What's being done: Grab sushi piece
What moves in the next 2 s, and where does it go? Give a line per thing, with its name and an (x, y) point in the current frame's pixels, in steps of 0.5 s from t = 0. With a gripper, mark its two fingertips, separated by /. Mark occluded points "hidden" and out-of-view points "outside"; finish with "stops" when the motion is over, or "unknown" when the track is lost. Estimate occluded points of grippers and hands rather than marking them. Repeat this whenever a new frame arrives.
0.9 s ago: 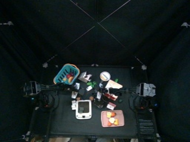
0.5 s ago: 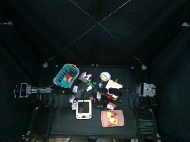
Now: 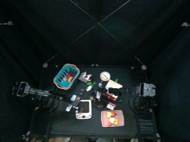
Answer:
robot's left gripper: (81, 105)/(78, 111) (78, 109)/(75, 115) stops
robot's right gripper: (90, 96)/(91, 90) (87, 107)/(86, 101) (85, 112)/(84, 105) (83, 113)/(83, 106) (83, 112)/(82, 106)

